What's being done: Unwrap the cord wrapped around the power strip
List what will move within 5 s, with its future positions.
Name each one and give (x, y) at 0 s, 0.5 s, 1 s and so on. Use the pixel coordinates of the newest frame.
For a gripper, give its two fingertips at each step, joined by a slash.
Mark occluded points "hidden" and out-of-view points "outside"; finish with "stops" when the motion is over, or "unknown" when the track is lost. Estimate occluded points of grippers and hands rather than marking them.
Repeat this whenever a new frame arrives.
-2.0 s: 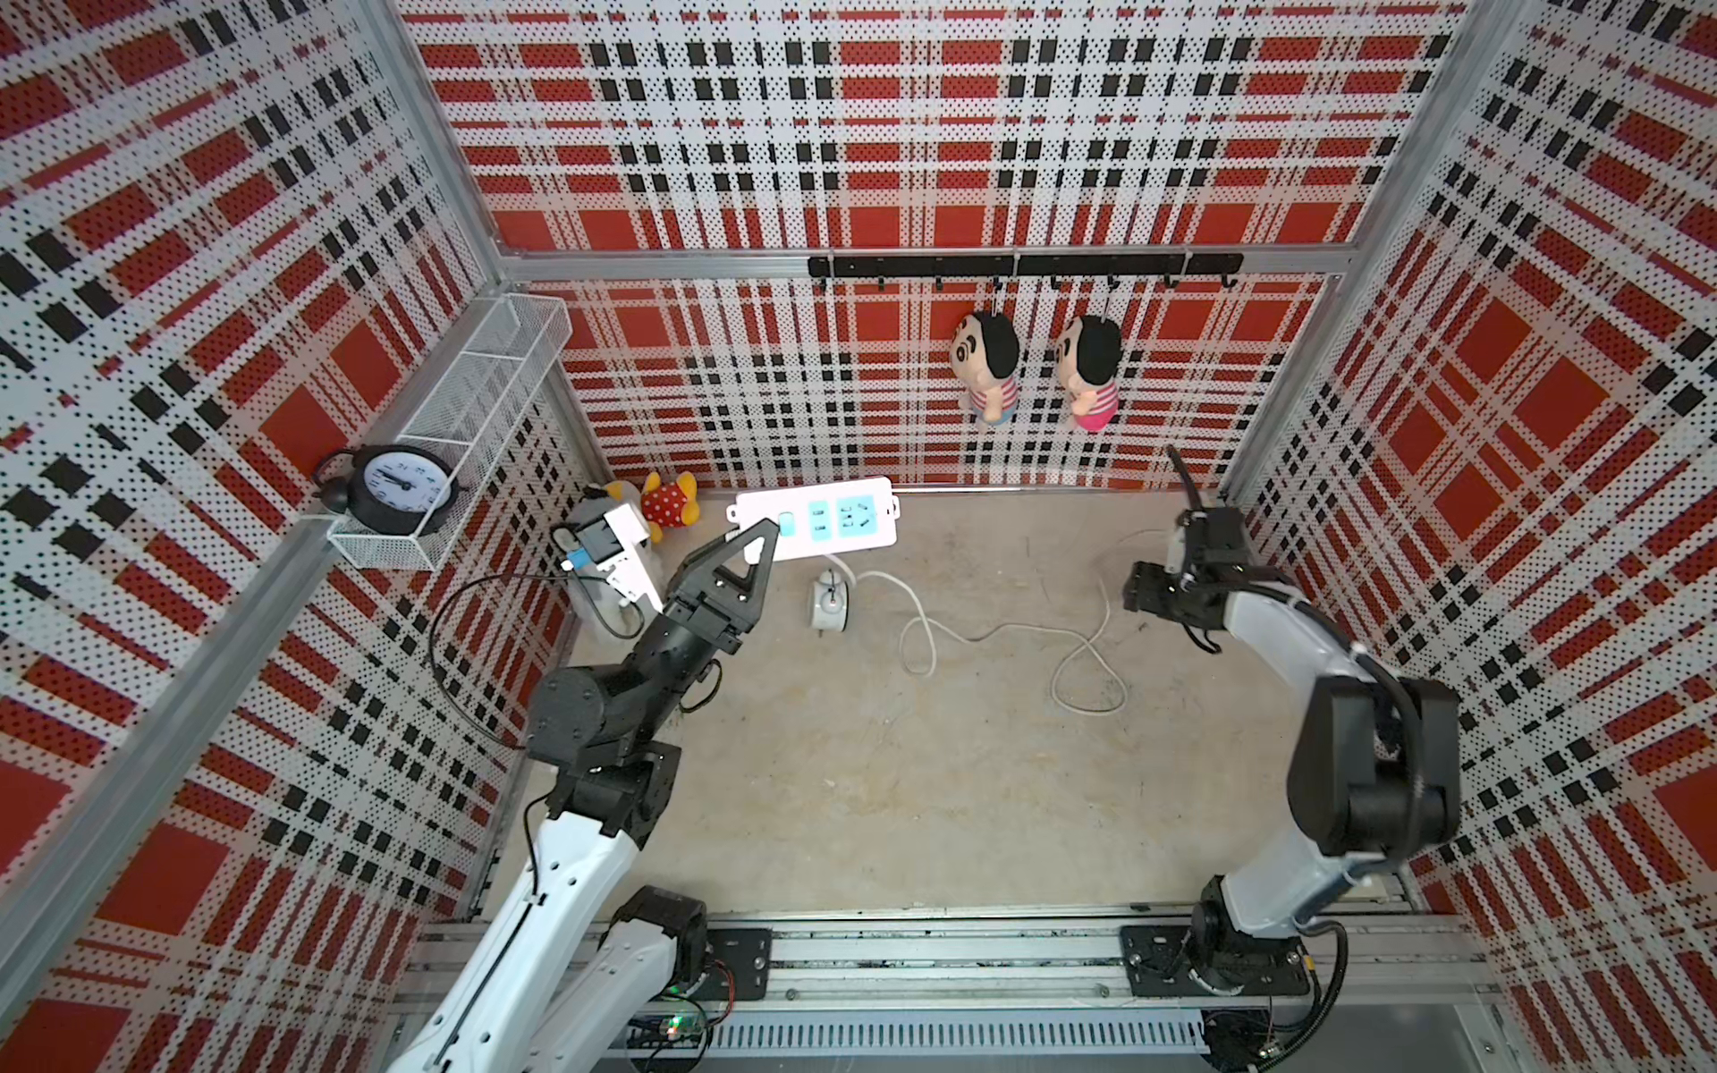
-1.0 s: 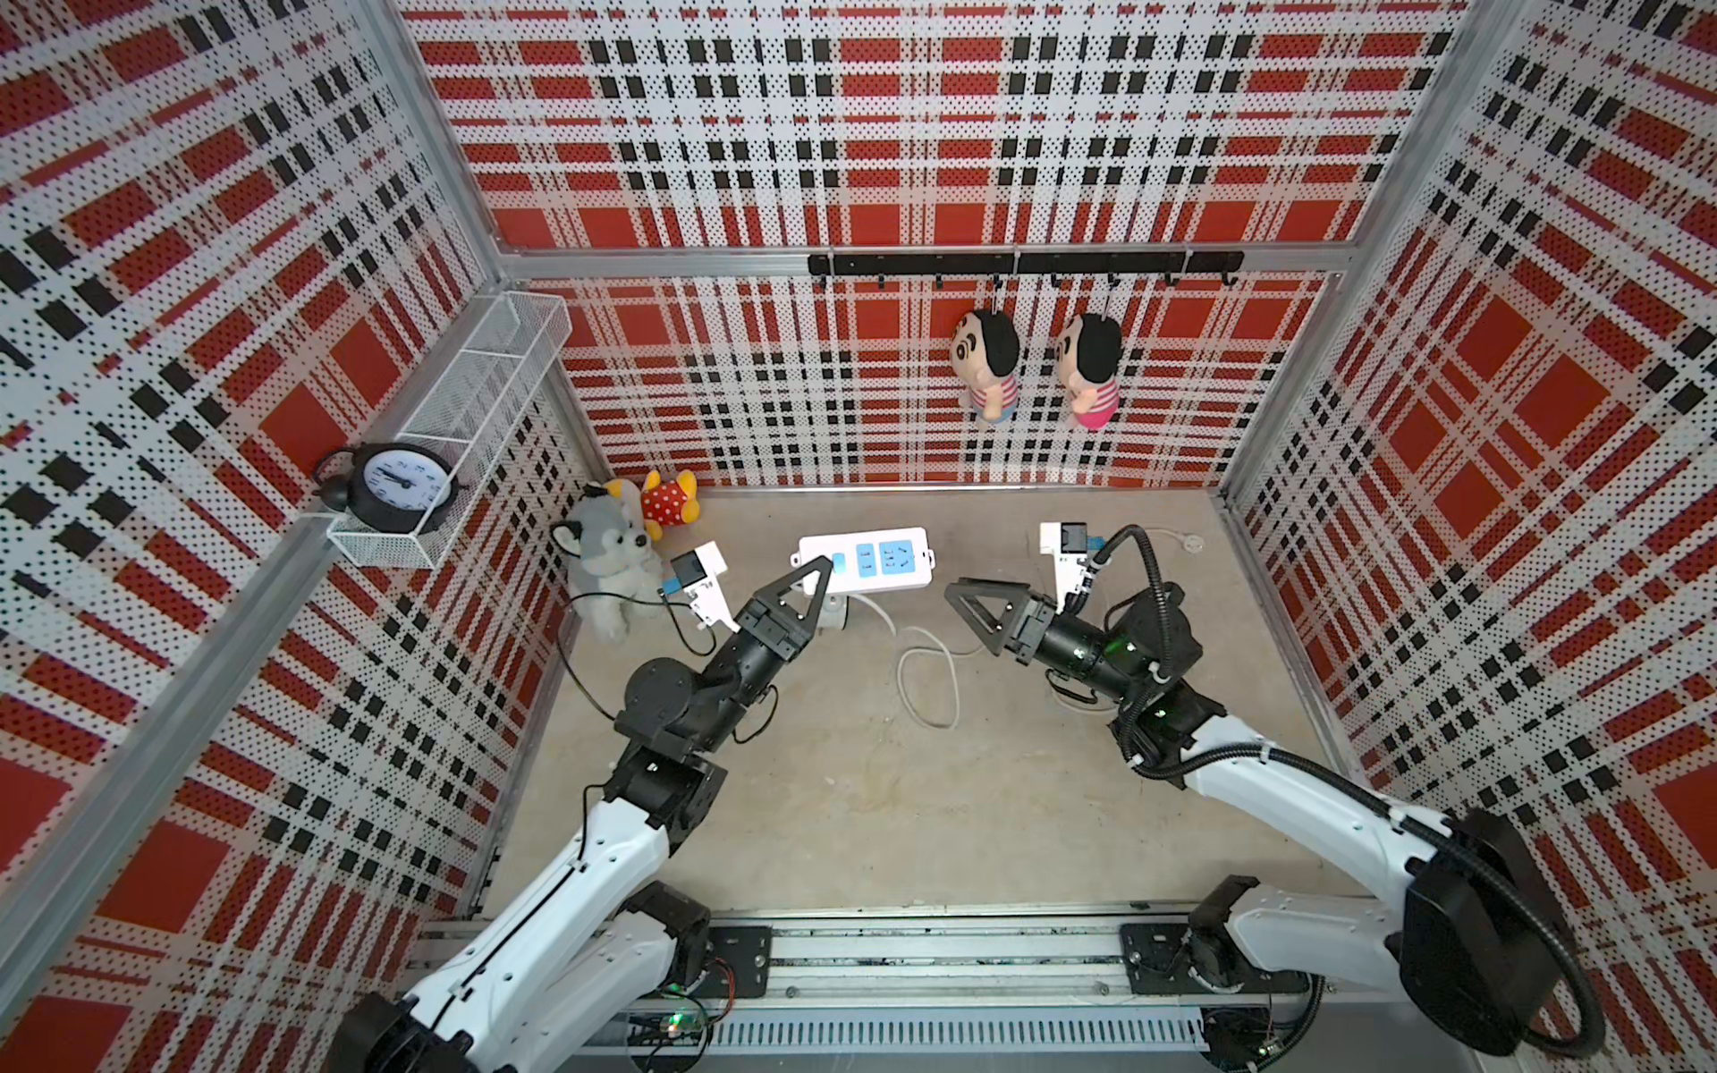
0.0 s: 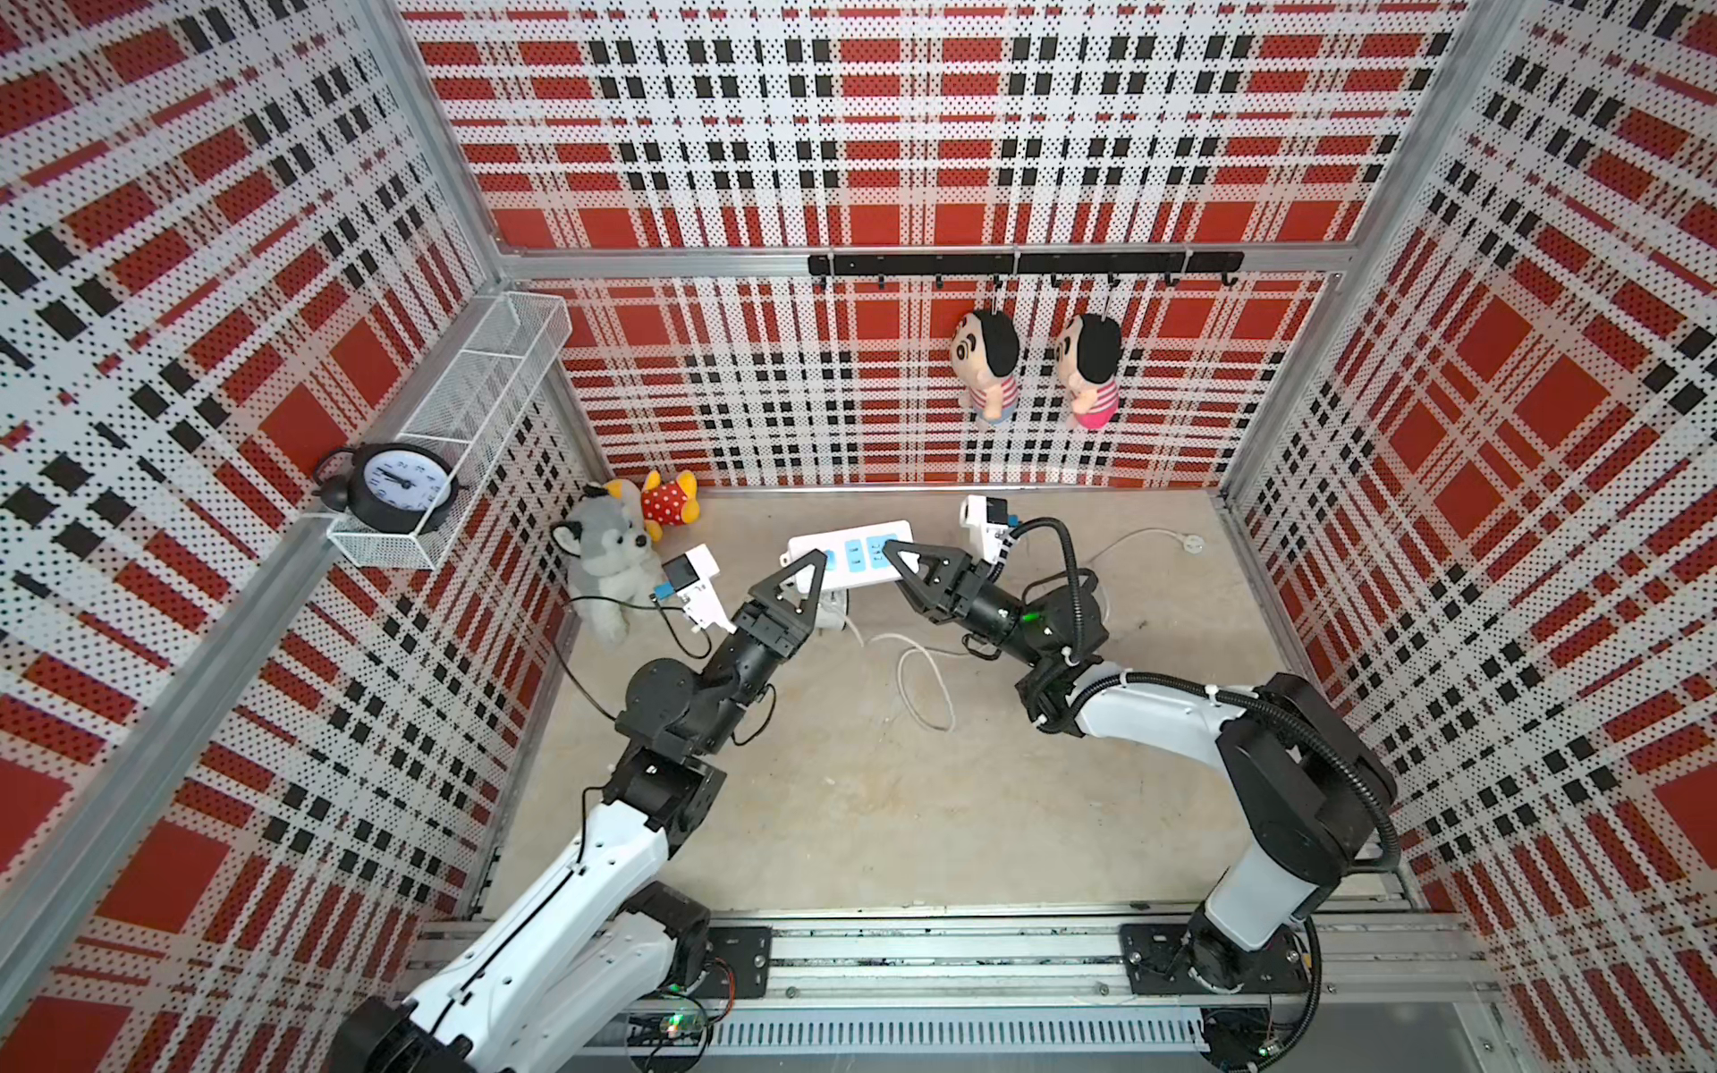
white power strip: (850, 555) (856, 553) (877, 585) (877, 596) (875, 596) (814, 578) (763, 630) (730, 648) (695, 716) (687, 729) (684, 730)
robot's left gripper: (809, 570)/(819, 554) (784, 514)/(868, 543) (849, 548)/(912, 604) (841, 552)/(899, 614) (859, 571)/(900, 625) (821, 578)/(862, 601) (753, 658)/(783, 631) (728, 664)/(751, 630) (692, 740)/(708, 700) (691, 760)/(706, 721) (686, 758)/(701, 718)
robot's right gripper: (886, 546)/(881, 551) (882, 538)/(890, 541) (891, 579)/(902, 580) (894, 579)/(904, 579) (893, 584)/(903, 583) (915, 576)/(945, 569) (985, 650)/(1040, 639) (947, 698)/(966, 687) (980, 713)/(983, 711) (1002, 650)/(1054, 642) (1074, 616)/(1110, 625)

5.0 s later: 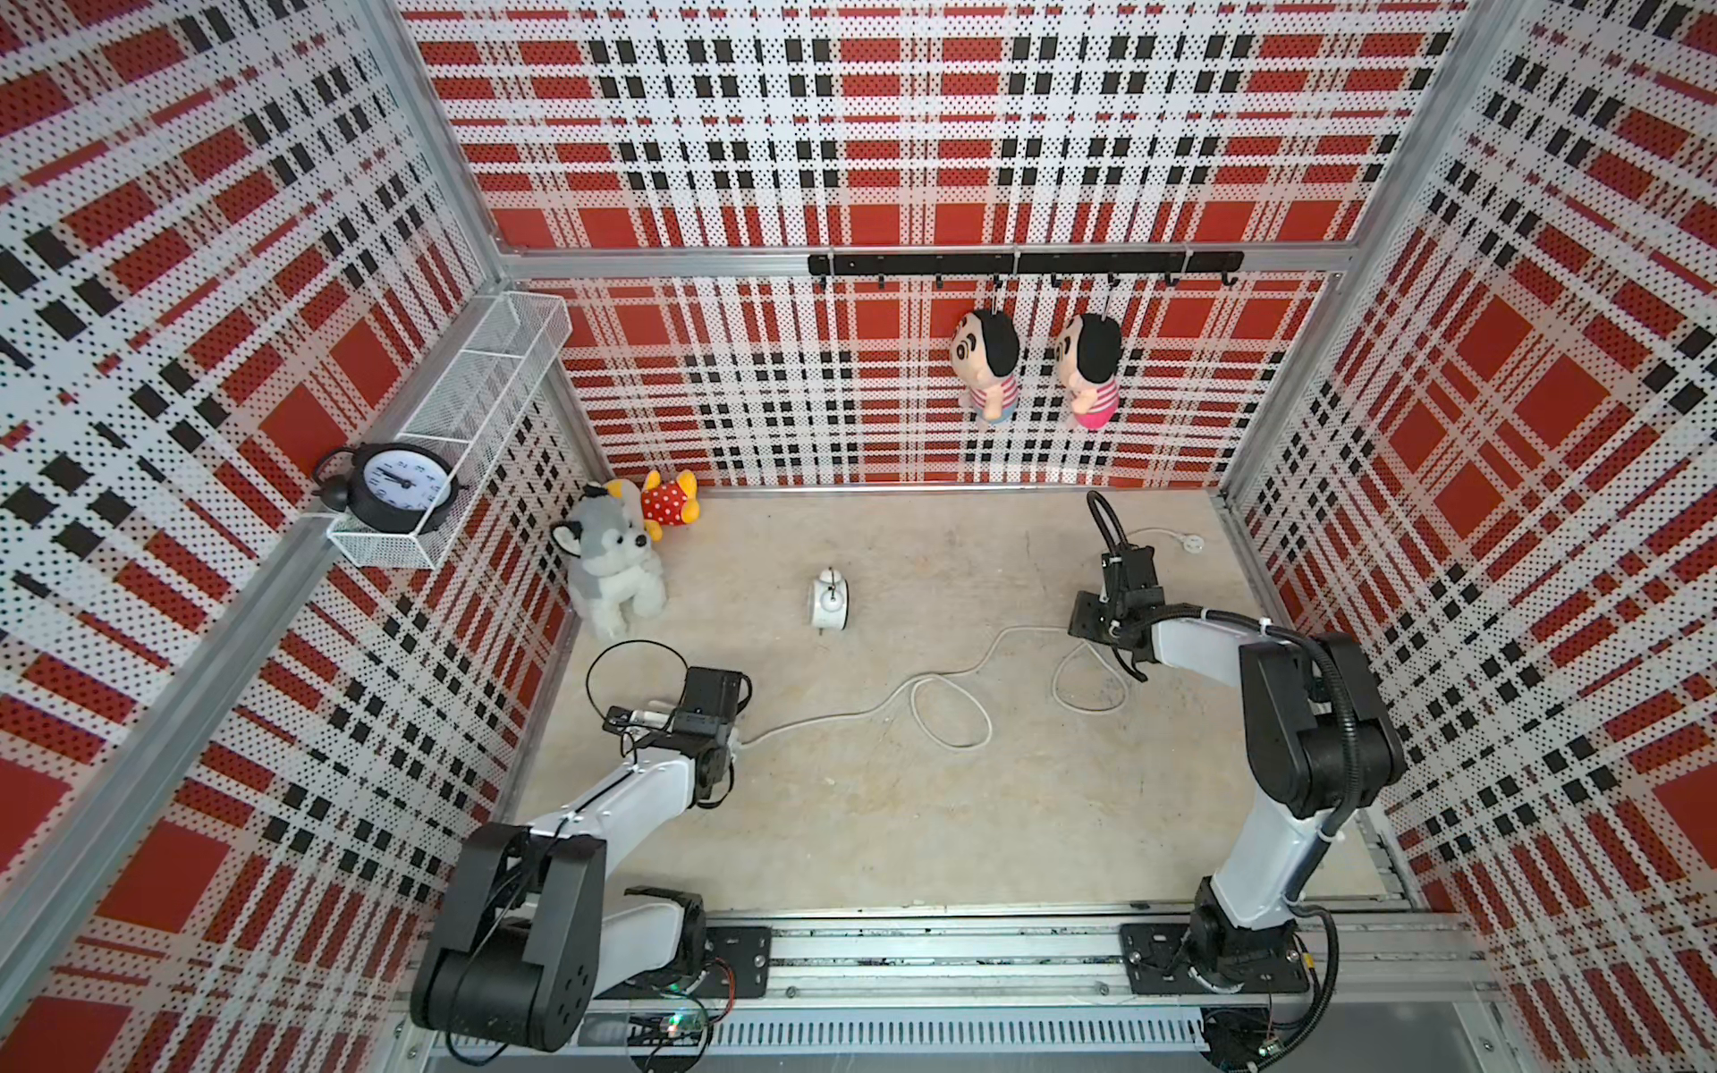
robot's left gripper: (686, 758)/(701, 718) (669, 759)/(683, 719) (654, 741)/(683, 677) (717, 624)/(778, 594) (899, 663)/(964, 674) (931, 702)/(977, 678) (951, 699)/(966, 689) (951, 663)/(954, 661) (941, 665)/(943, 663) (891, 695)/(893, 692) (886, 728)/(915, 687)
robot's right gripper: (1078, 614)/(1109, 622) (1136, 572)/(1139, 573) (1094, 582)/(1097, 583) (1088, 580)/(1121, 590) (1034, 640)/(1067, 648) (1023, 632)/(1051, 651) (1007, 634)/(1033, 655) (946, 652)/(964, 686) (932, 642)/(933, 644) (1018, 573)/(1020, 576) (1026, 585)/(1040, 605)

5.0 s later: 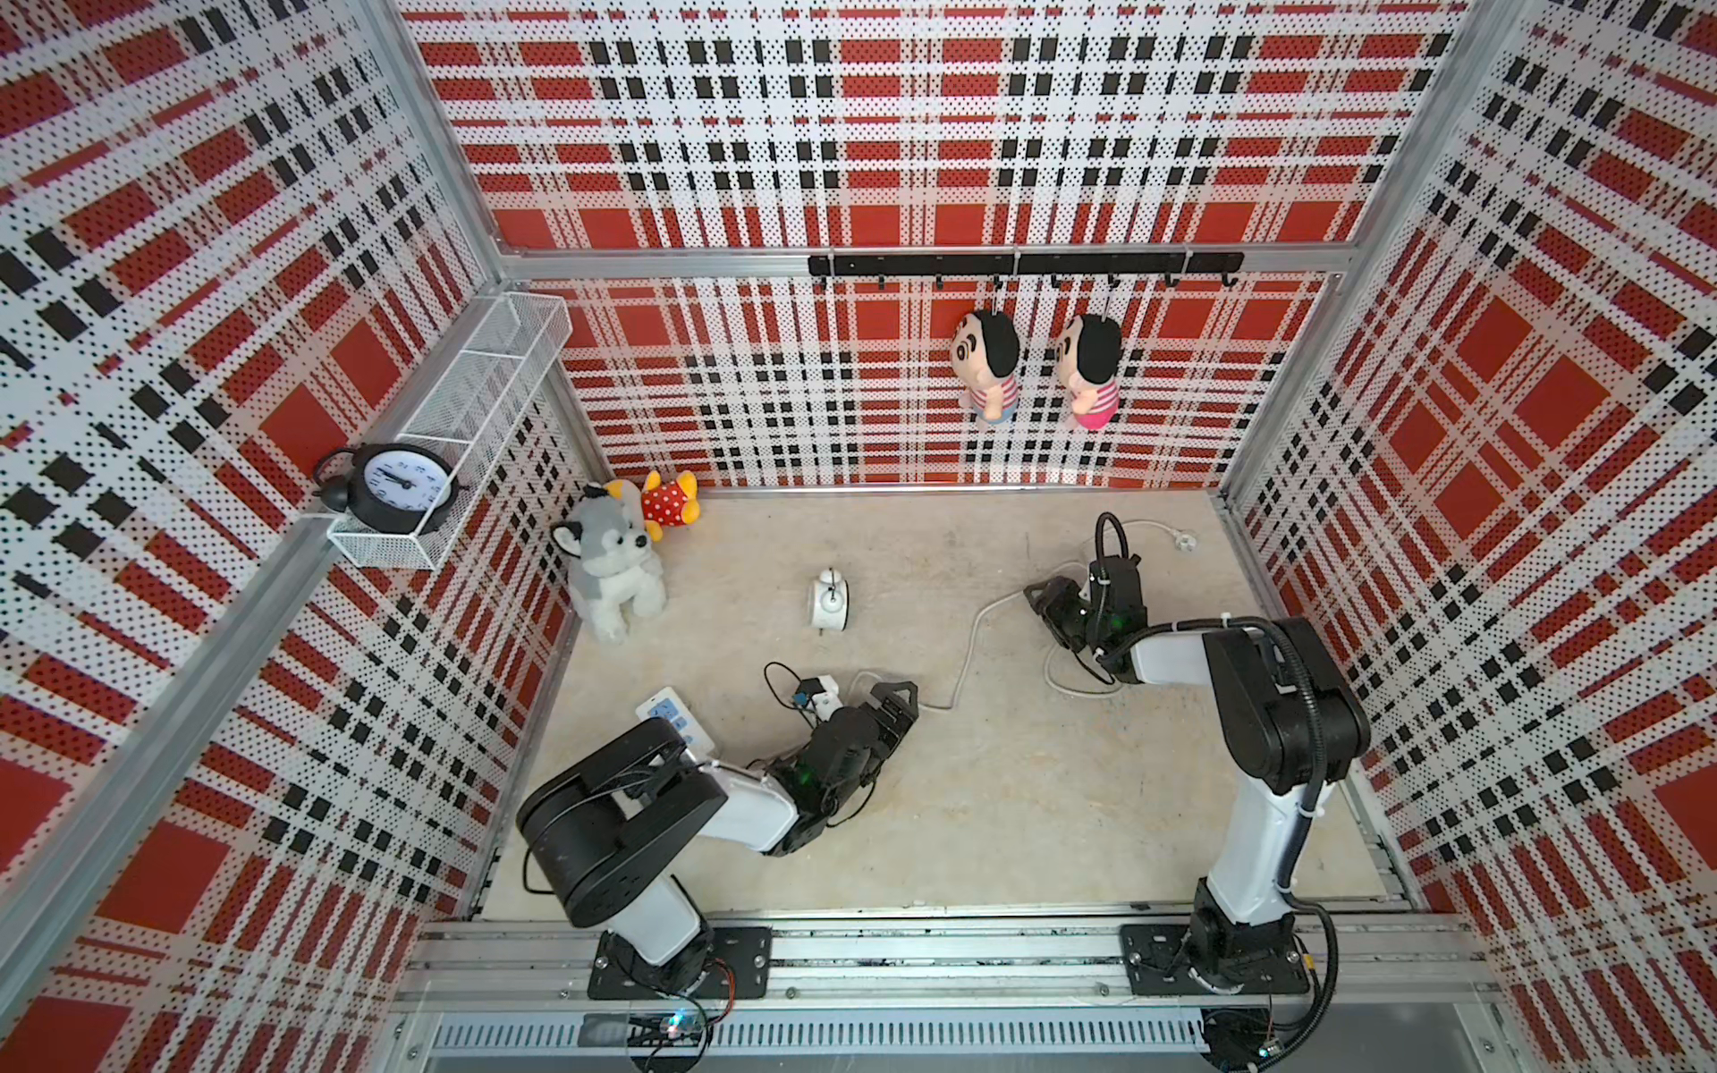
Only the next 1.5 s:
robot's left gripper: (884, 730)/(913, 688) (783, 671)/(832, 634) (611, 674)/(678, 635) (643, 660)/(712, 639)
robot's right gripper: (1030, 589)/(1045, 610) (1141, 581)/(1182, 606) (1145, 645)/(1201, 657) (1131, 625)/(1197, 632)

